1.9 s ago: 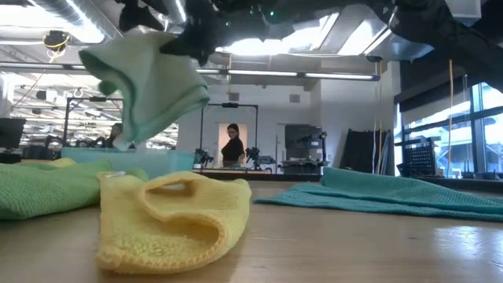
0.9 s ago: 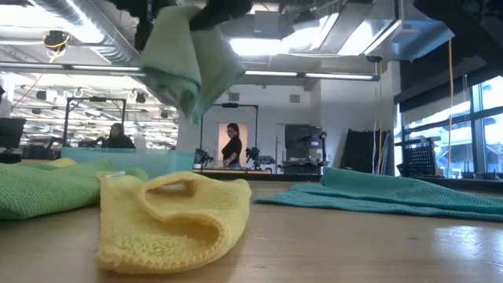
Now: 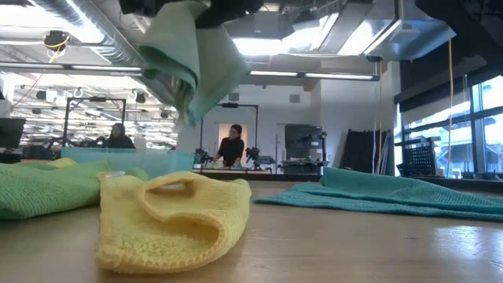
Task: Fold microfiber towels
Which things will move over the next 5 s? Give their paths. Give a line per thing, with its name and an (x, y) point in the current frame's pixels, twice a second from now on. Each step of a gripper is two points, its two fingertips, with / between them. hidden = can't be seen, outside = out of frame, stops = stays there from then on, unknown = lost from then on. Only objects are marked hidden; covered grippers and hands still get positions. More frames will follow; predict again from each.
pale green towel: (192, 58) (207, 69) (215, 77) (215, 75) (215, 76) (216, 79) (205, 87) (194, 96) (181, 109) (166, 129) (151, 145)
robot's left gripper: (196, 22)/outside (199, 29)/outside (200, 44)/(203, 15) (197, 64)/(200, 44) (193, 61)/(197, 49) (196, 59)/(201, 46) (192, 51)/(193, 50) (188, 51)/(188, 51) (158, 84)/(158, 84) (154, 109)/(154, 109) (142, 124)/(142, 124)
robot's right gripper: (196, 30)/(195, 30) (202, 39)/(202, 39) (204, 43)/(204, 43) (206, 45)/(205, 45) (209, 44)/(209, 44) (213, 49)/(212, 49) (219, 56)/(219, 56) (219, 56)/(219, 57) (219, 56)/(219, 58) (219, 56)/(220, 59) (223, 59)/(223, 62)

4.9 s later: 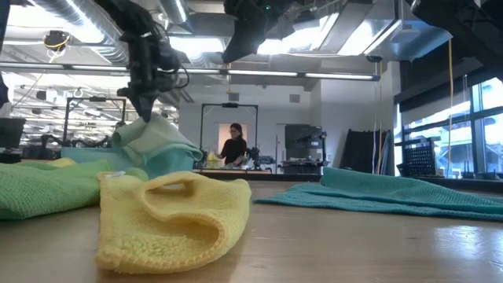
pale green towel: (154, 145) (140, 146) (132, 147) (133, 147) (134, 150) (134, 156) (134, 156) (135, 156) (135, 157) (137, 158) (144, 159)
robot's left gripper: (146, 122)/(146, 122) (131, 127)/(131, 127) (127, 127)/(127, 127) (132, 126)/(138, 125) (135, 120)/(142, 117) (142, 103)/(150, 99) (143, 84)/(147, 81) (132, 145)/(136, 144) (127, 161)/(127, 161) (118, 175)/(118, 175) (138, 178)/(138, 178)
robot's right gripper: (223, 59)/(224, 62) (222, 58)/(223, 62) (220, 56)/(222, 60) (208, 46)/(210, 50) (197, 43)/(199, 50) (189, 41)/(193, 49) (177, 63)/(182, 70) (173, 39)/(177, 51) (178, 39)/(181, 52) (182, 38)/(184, 52) (183, 39)/(186, 52)

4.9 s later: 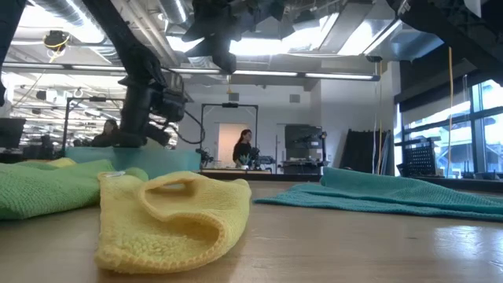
pale green towel: (140, 159) (159, 160) (159, 159) (158, 159) (157, 159) (155, 160) (151, 159) (150, 159) (148, 160) stops
translucent turquoise bin: (133, 166) (152, 166) (152, 166) (152, 166) (152, 166) (150, 166) (148, 166) stops
robot's left gripper: (126, 179)/(126, 179) (163, 169)/(163, 169) (145, 168)/(145, 168) (139, 172)/(139, 172) (150, 173)/(150, 173) (163, 179)/(163, 179) (190, 165)/(190, 165) (173, 141)/(173, 141) (140, 154)/(142, 154) (131, 157)/(132, 158) (153, 124)/(156, 123)
robot's right gripper: (183, 39)/(186, 52) (183, 39)/(186, 52) (202, 66)/(206, 76) (235, 147)/(237, 148) (214, 158)/(217, 159) (208, 163)/(211, 164) (207, 162)/(210, 163) (211, 165)/(214, 166) (210, 163)/(213, 166) (209, 162)/(212, 165) (212, 131)/(216, 135)

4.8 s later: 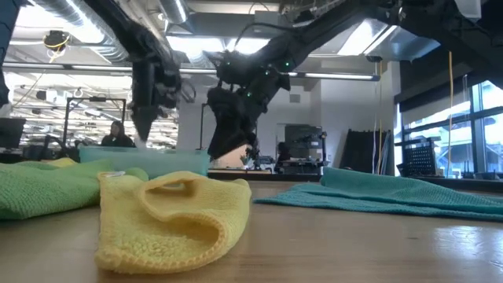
pale green towel: (147, 162) (147, 162) (147, 162) (145, 162) (140, 162) (136, 162) stops
translucent turquoise bin: (145, 166) (145, 166) (145, 166) (143, 166) (138, 166) (133, 166) stops
robot's left gripper: (144, 138)/(146, 139) (181, 107)/(183, 104) (237, 134)/(239, 131) (190, 167)/(192, 166) (143, 163)/(143, 163) (125, 148)/(125, 148) (108, 155)/(108, 155) (130, 116)/(132, 115) (161, 71)/(163, 67) (172, 54)/(174, 48) (174, 41)/(176, 35)
robot's right gripper: (208, 153)/(212, 157) (236, 100)/(239, 104) (275, 58)/(278, 62) (283, 59)/(285, 63) (283, 59)/(285, 63) (279, 57)/(281, 61) (278, 56)/(280, 60) (293, 76)/(295, 84) (321, 107)/(330, 124) (306, 140)/(312, 148) (319, 199)/(325, 196)

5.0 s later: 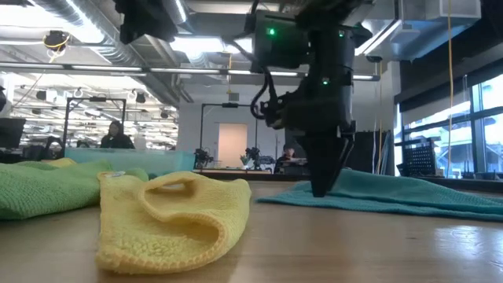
robot's left gripper: (174, 41)/(176, 35) (173, 40)/(175, 34) (170, 40)/(172, 34) (170, 39)/(172, 32) (171, 39)/(172, 33) (169, 37)/(171, 30) (186, 41)/(186, 31) (250, 94)/(250, 84) (288, 176)/(291, 168) (276, 192)/(279, 186) (275, 194)/(278, 188)
robot's right gripper: (319, 199)/(325, 196) (310, 177)/(315, 176) (314, 199)/(319, 197) (312, 178)/(313, 178) (304, 177)/(307, 177) (299, 185)/(306, 186) (297, 135)/(304, 140) (318, 131)/(327, 140) (300, 168)/(309, 173) (304, 170)/(309, 172) (302, 194)/(311, 196)

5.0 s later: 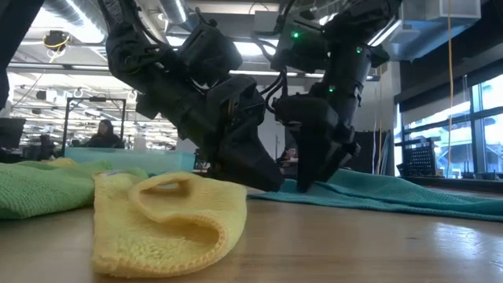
teal towel: (378, 194) (385, 194) (385, 194) (389, 193) (409, 190) (420, 195) (417, 199) stops
yellow towel: (167, 222) (155, 225) (141, 228) (138, 229) (135, 229) (113, 229) (108, 225) stops
robot's left gripper: (275, 194)/(278, 188) (266, 203)/(269, 197) (262, 207)/(265, 201) (259, 210)/(261, 204) (254, 212)/(255, 206) (238, 205)/(240, 196) (235, 169)/(238, 161) (246, 141)/(250, 133) (253, 91)/(256, 81) (243, 80)/(246, 70) (242, 78)/(245, 67)
robot's right gripper: (302, 194)/(311, 196) (322, 193)/(325, 194) (328, 184)/(331, 184) (355, 176)/(356, 176) (437, 152)/(438, 152) outside (477, 134)/(481, 130) (457, 97)/(443, 108) outside outside outside

